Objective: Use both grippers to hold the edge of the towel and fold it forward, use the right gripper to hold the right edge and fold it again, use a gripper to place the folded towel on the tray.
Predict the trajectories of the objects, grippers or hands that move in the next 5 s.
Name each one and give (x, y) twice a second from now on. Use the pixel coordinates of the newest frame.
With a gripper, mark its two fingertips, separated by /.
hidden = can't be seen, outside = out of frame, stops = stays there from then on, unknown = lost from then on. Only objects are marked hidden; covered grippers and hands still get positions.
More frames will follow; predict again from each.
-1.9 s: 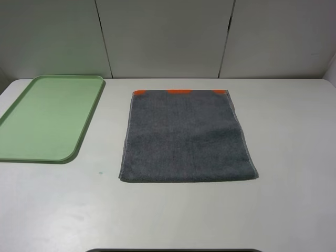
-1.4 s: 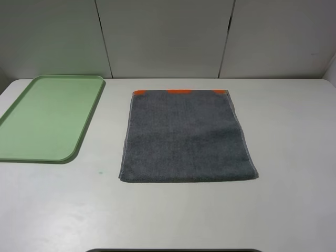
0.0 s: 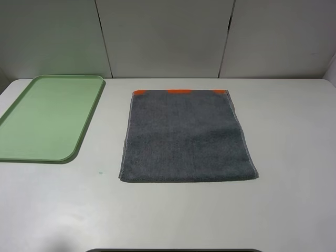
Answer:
left gripper: outside outside (42, 179)/(34, 137) (89, 177)/(86, 137) (114, 177)/(115, 140) (129, 179)/(130, 144) (140, 180)/(142, 147) (142, 181)/(143, 148) (142, 181)/(144, 148) (142, 181)/(144, 148) (142, 177)/(143, 151)
right gripper: outside outside (287, 159)/(304, 115) (276, 163)/(288, 122) (270, 165)/(279, 125) (266, 166)/(274, 128) (262, 171)/(268, 133) (258, 187)/(258, 146) (249, 187)/(251, 148) (243, 189)/(245, 154) (241, 189)/(243, 162)

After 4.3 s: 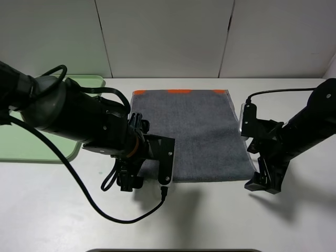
gray towel with orange pattern: (185, 135) (185, 135) (186, 136) (186, 136) (187, 136) (187, 132) (188, 132) (188, 132) (188, 133) (190, 142) (187, 147)
left gripper: (142, 181)/(144, 148) (142, 180)/(144, 148) (142, 174)/(143, 155) (141, 167)/(142, 161) (141, 165)/(142, 162) (138, 164)/(139, 160) (134, 157)/(134, 153) (129, 149)/(129, 145) (124, 141)/(124, 137) (120, 139)/(120, 135) (119, 131)/(119, 127)
right gripper: (245, 187)/(247, 151) (240, 191)/(243, 158) (241, 187)/(243, 167) (241, 182)/(242, 176) (241, 174)/(242, 170) (242, 168)/(243, 164) (249, 160)/(251, 155) (257, 151)/(261, 145) (266, 143)/(270, 136) (271, 148)/(276, 140) (268, 152)/(273, 145)

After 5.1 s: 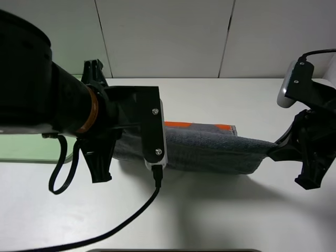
gray towel with orange pattern: (186, 148) (181, 146) (177, 146) (176, 146) (176, 146) (179, 146) stops
left gripper: (119, 130)/(119, 125) (121, 122)/(121, 119) (124, 120)/(124, 116) (126, 121)/(126, 117) (126, 122)/(126, 118) (127, 136)/(122, 112) stops
right gripper: (267, 153)/(272, 145) (256, 138)/(259, 132) (246, 131)/(248, 127) (240, 130)/(242, 126) (239, 128)/(241, 124) (235, 140)/(250, 115) (234, 142)/(252, 112) (234, 142)/(252, 110) (243, 134)/(260, 107) (270, 128)/(269, 116) (324, 160)/(322, 144)

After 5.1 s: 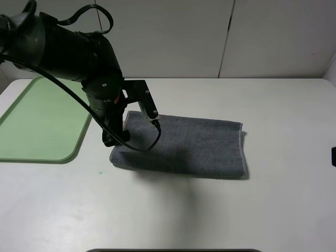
gray towel with orange pattern: (180, 146) (180, 146) (180, 146) (180, 146) (180, 146) (180, 146) (180, 146) (178, 145) (170, 143) (163, 142) (144, 135)
left gripper: (128, 138)/(122, 111) (128, 138)/(121, 111) (131, 136)/(114, 113) (135, 134)/(106, 116) (139, 132)/(98, 119) (140, 138)/(104, 129) (138, 144)/(117, 139) (130, 140)/(126, 139) (126, 136)/(122, 135) (122, 131)/(118, 130) (108, 117)/(104, 116)

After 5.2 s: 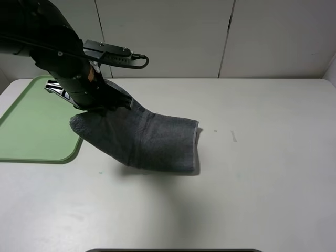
gray towel with orange pattern: (138, 132) (146, 135) (154, 138) (160, 140) (164, 142) (166, 145) stops
left gripper: (103, 112)/(99, 111) (124, 120)/(120, 119) (145, 128)/(141, 127) (156, 136)/(152, 135) (165, 141)/(161, 140) (178, 141)/(153, 135) (178, 142)/(141, 132) (166, 143)/(128, 132) (151, 143)/(113, 133) (156, 150)/(122, 141) (156, 153)/(133, 147)

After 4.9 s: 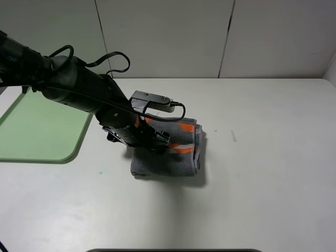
gray towel with orange pattern: (166, 146) (164, 145) (149, 141) (134, 137) (110, 131) (80, 123) (50, 115) (37, 117) (36, 125) stops
left gripper: (159, 153)/(129, 146) (148, 150)/(143, 148) (135, 143)/(130, 141) (121, 136)/(117, 134) (98, 127)/(93, 126) (69, 118)/(64, 116) (40, 109)/(35, 107) (36, 107)/(17, 103) (47, 109)/(6, 101) (46, 106)/(3, 97) (33, 106)/(0, 96)

